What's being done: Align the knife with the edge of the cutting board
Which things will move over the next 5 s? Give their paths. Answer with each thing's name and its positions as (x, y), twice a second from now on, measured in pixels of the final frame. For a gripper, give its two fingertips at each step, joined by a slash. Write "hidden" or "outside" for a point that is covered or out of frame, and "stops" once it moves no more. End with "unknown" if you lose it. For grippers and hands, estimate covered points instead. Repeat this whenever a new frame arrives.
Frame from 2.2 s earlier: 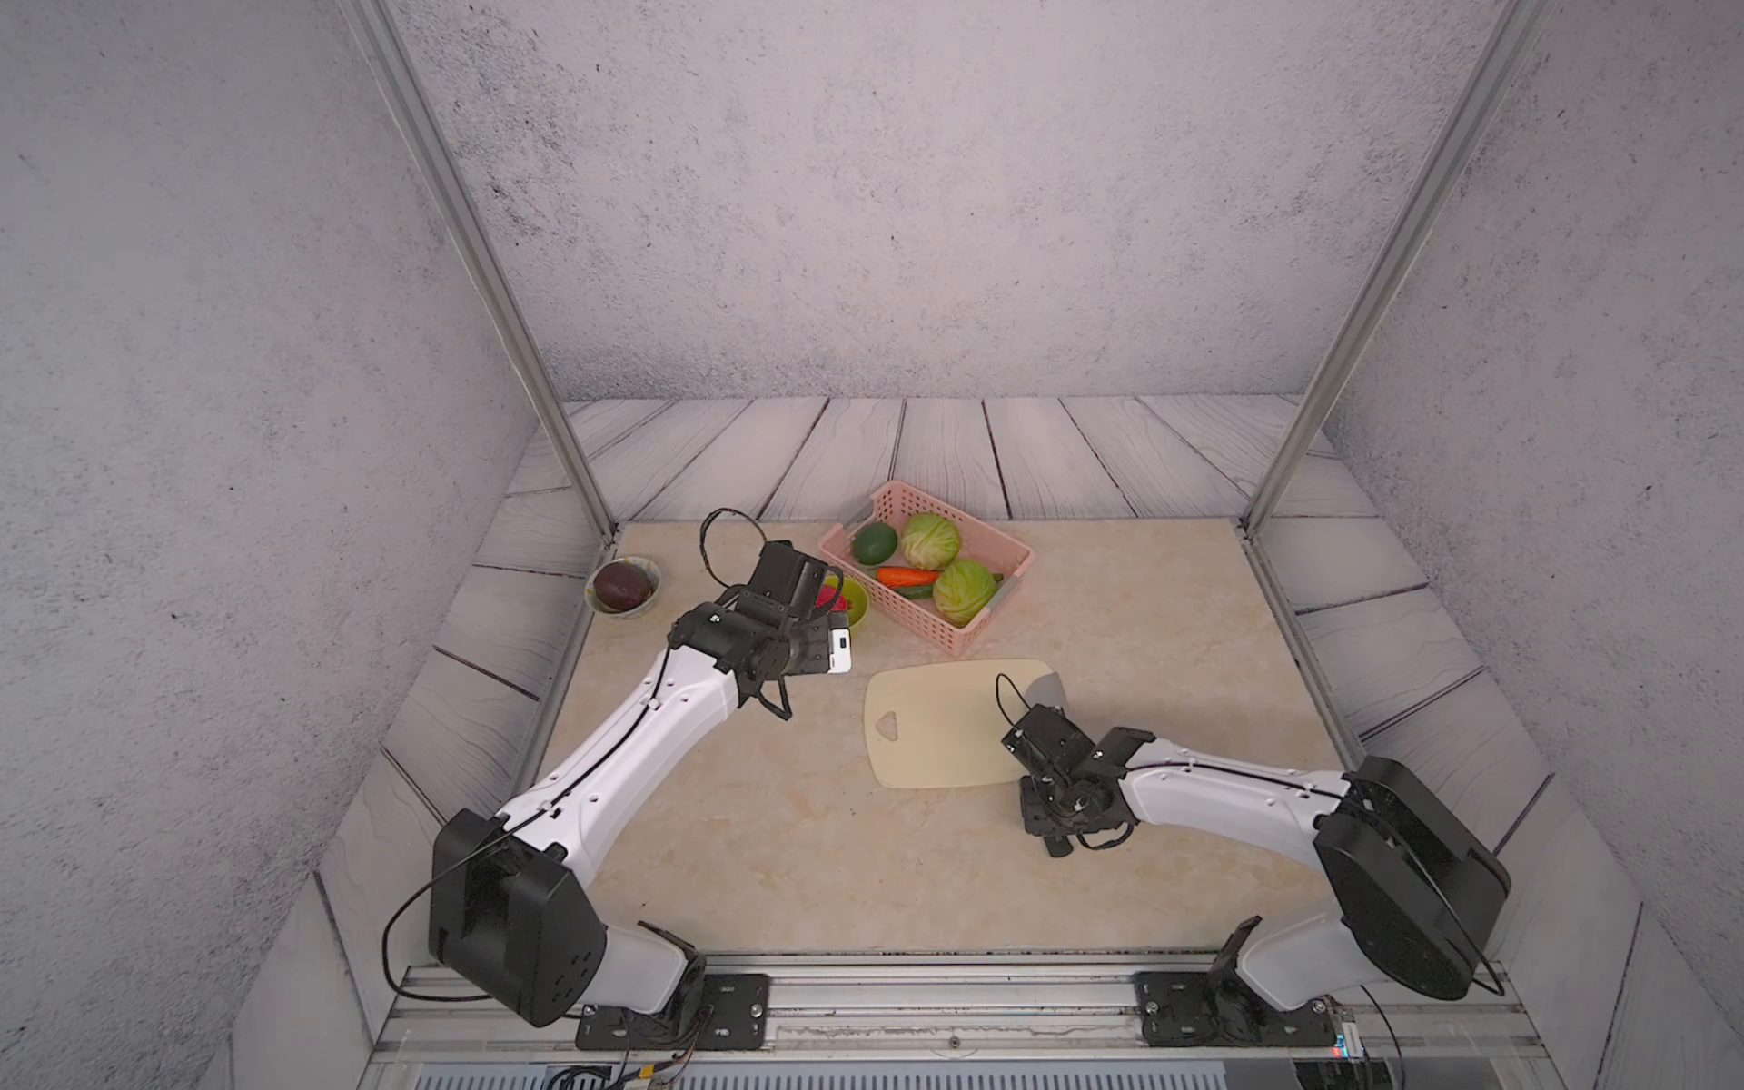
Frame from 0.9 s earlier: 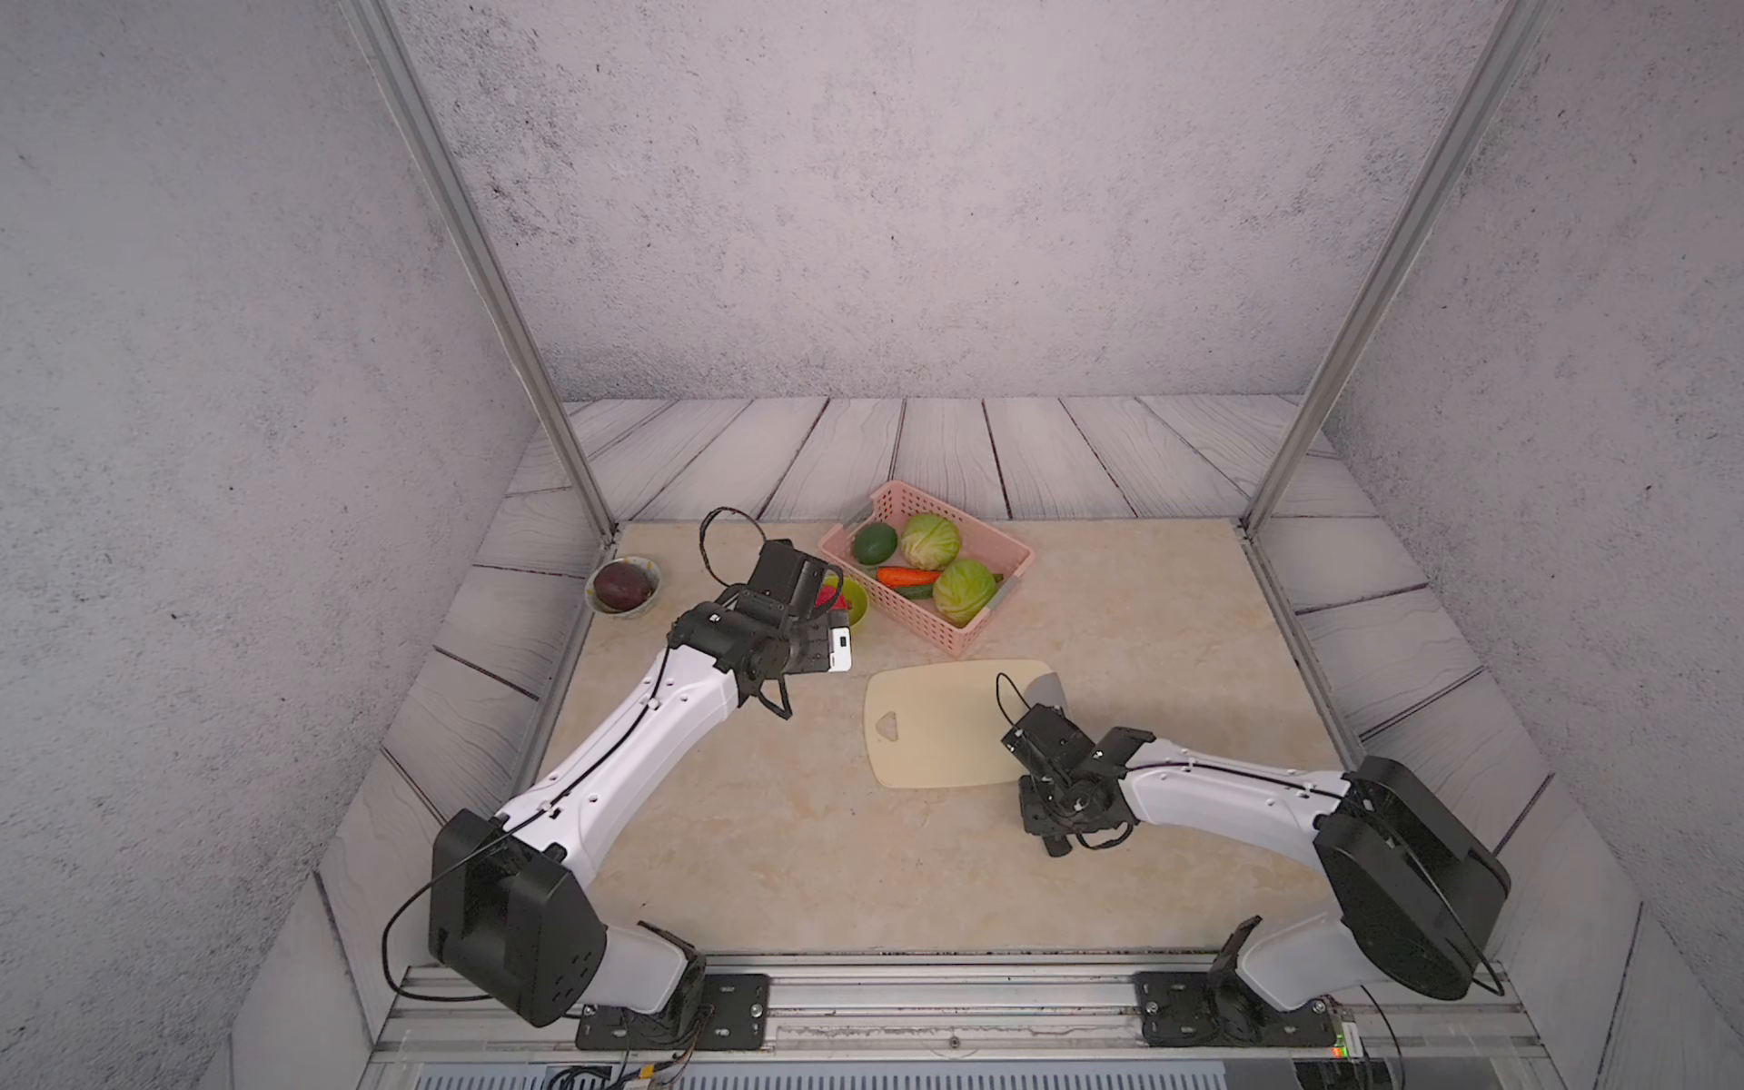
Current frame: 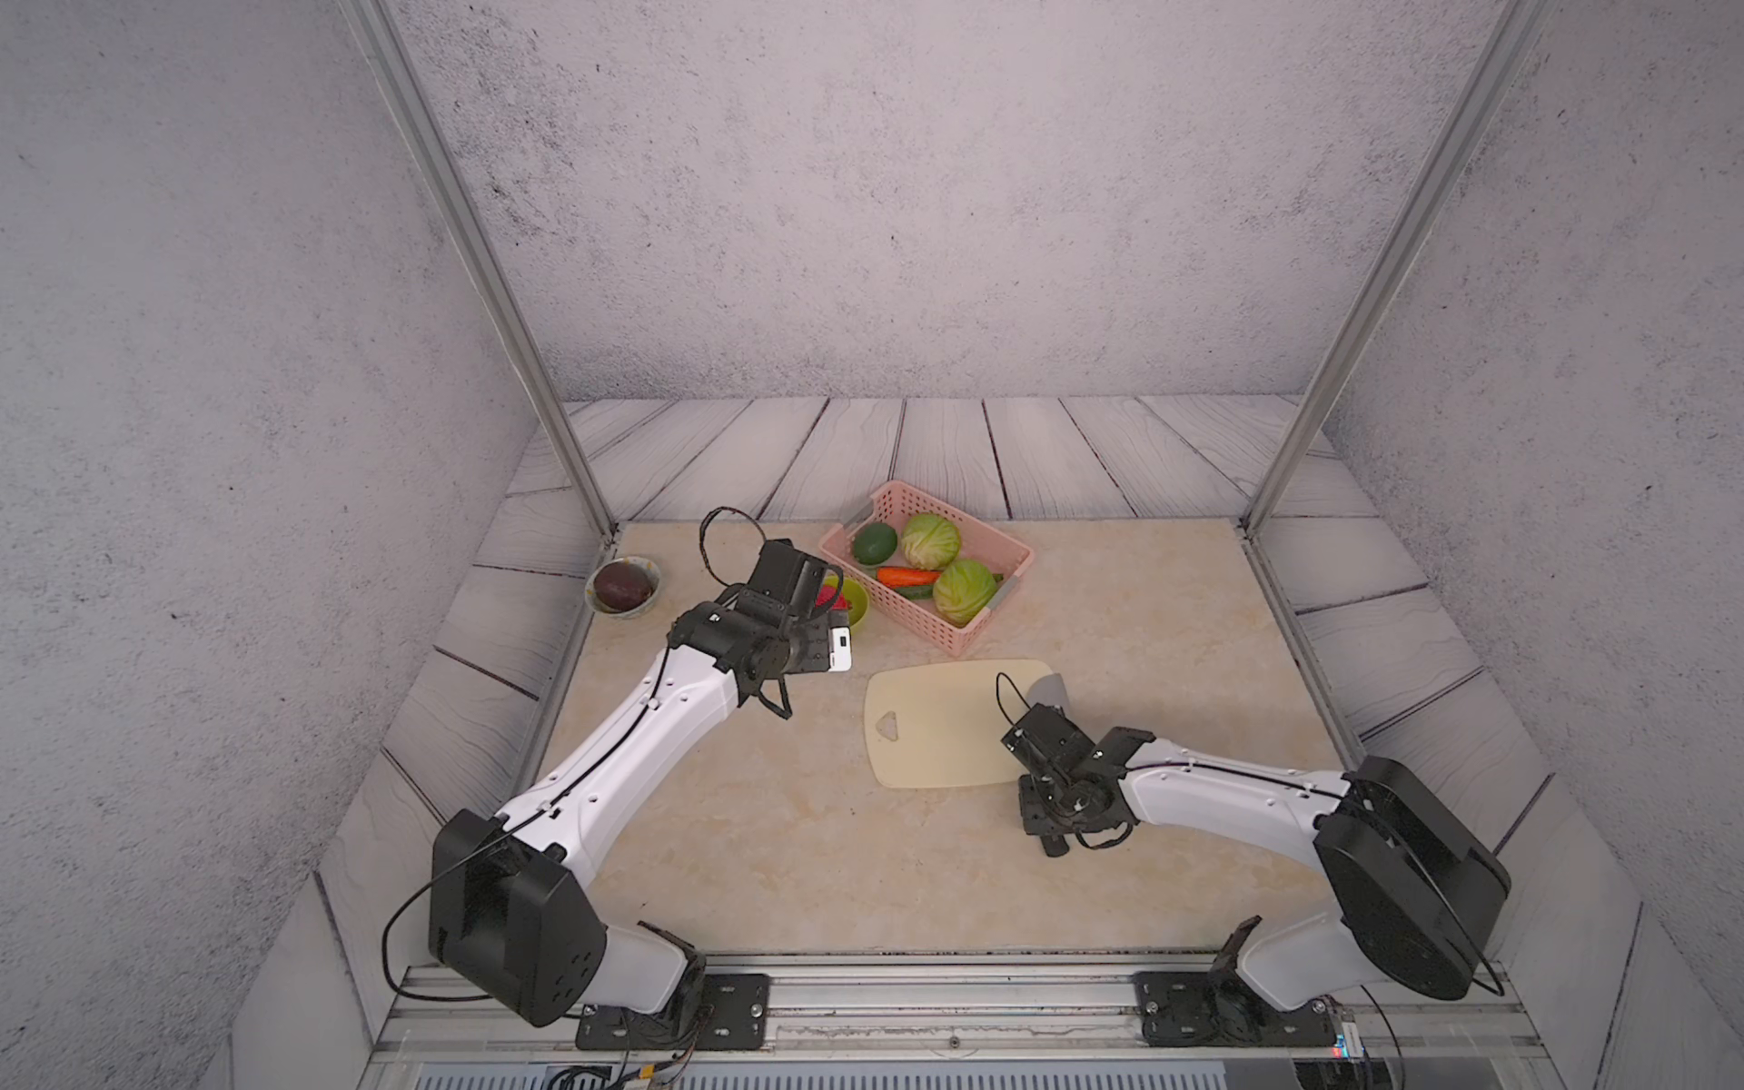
robot's left gripper: (763, 644)/(837, 638) (763, 644)/(837, 638) (763, 644)/(837, 638) (763, 644)/(837, 638) (760, 642)/(834, 638) (752, 630)/(827, 627) (711, 627)/(786, 618) (647, 649)/(721, 627) (638, 659)/(709, 639) (625, 665)/(695, 646) (627, 673)/(696, 654)
robot's right gripper: (1030, 812)/(1064, 811) (1033, 809)/(1059, 809) (1032, 809)/(1061, 809) (1029, 808)/(1066, 807) (1016, 794)/(1085, 787) (1046, 736)/(1115, 735) (1082, 683)/(1147, 697) (1148, 629)/(1209, 661) (1178, 633)/(1242, 667) (1198, 667)/(1262, 703) (1203, 666)/(1269, 699)

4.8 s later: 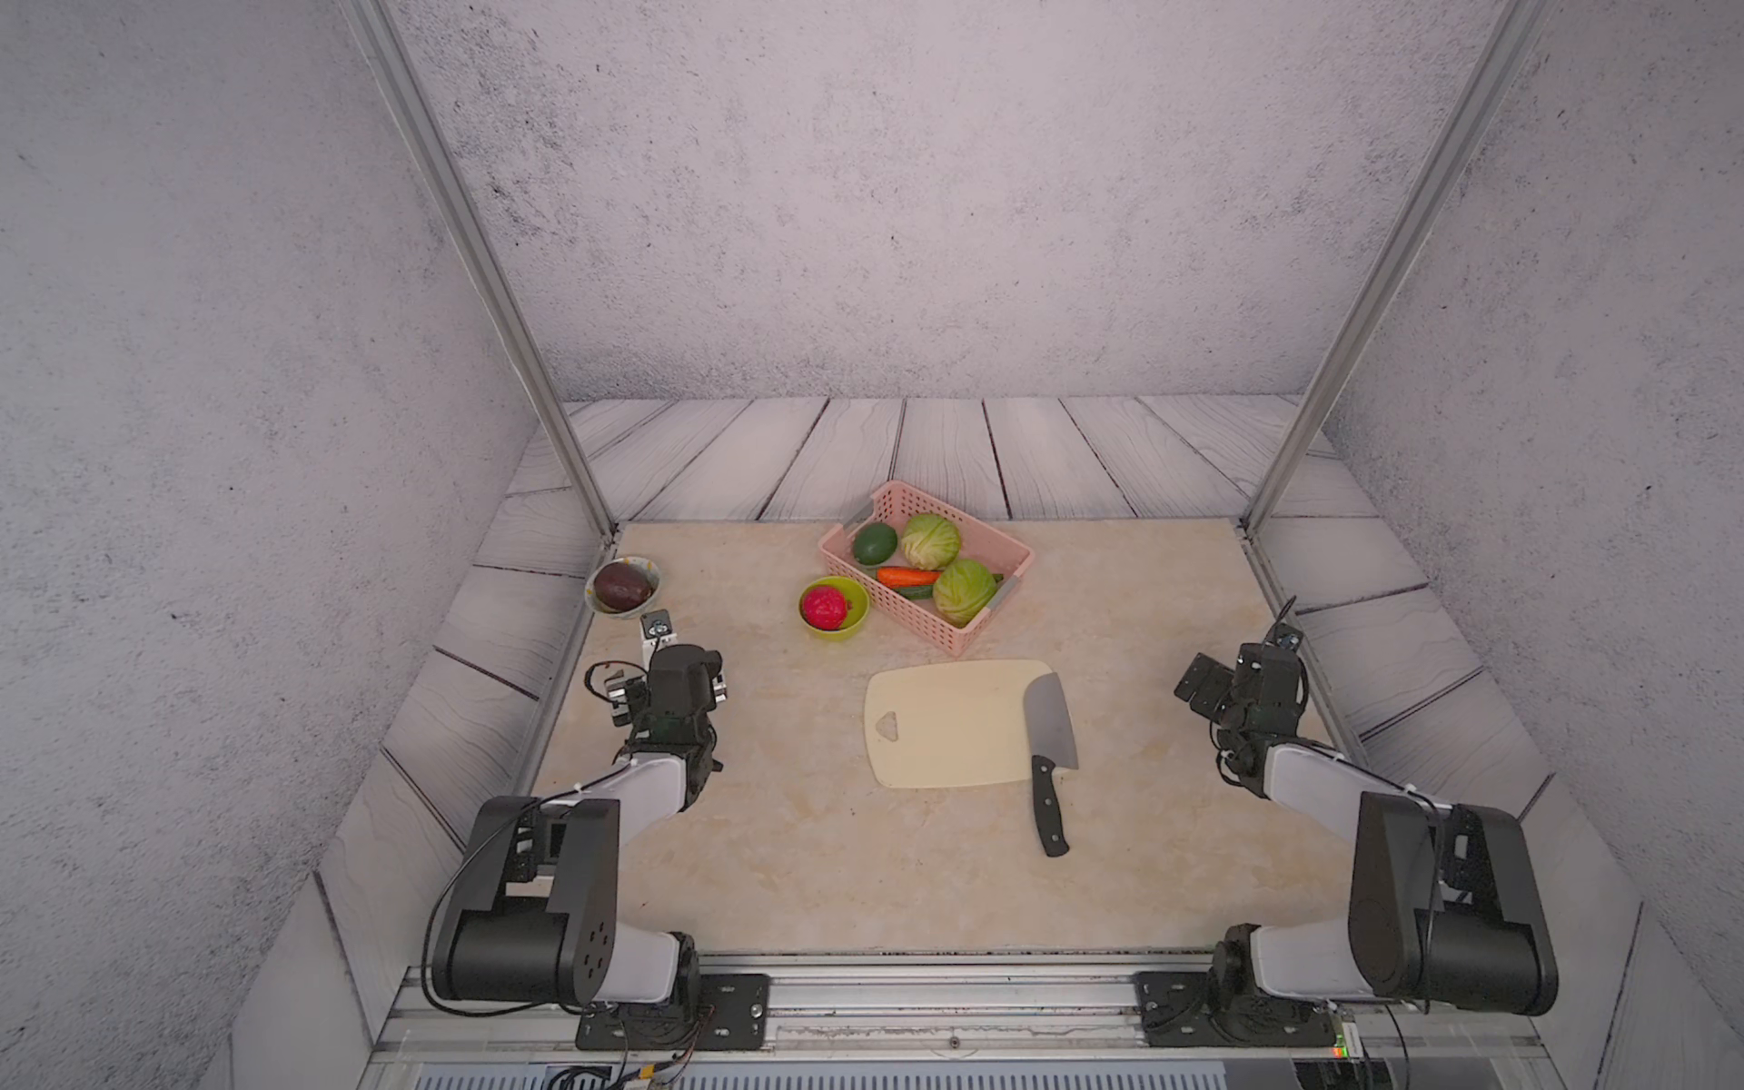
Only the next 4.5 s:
robot's left gripper: (623, 676)/(692, 656) (654, 669)/(722, 659) (667, 664)/(733, 660) stops
robot's right gripper: (1199, 667)/(1265, 702) (1200, 668)/(1267, 698) (1180, 660)/(1248, 680) (1153, 646)/(1220, 656) (1141, 666)/(1208, 673) stops

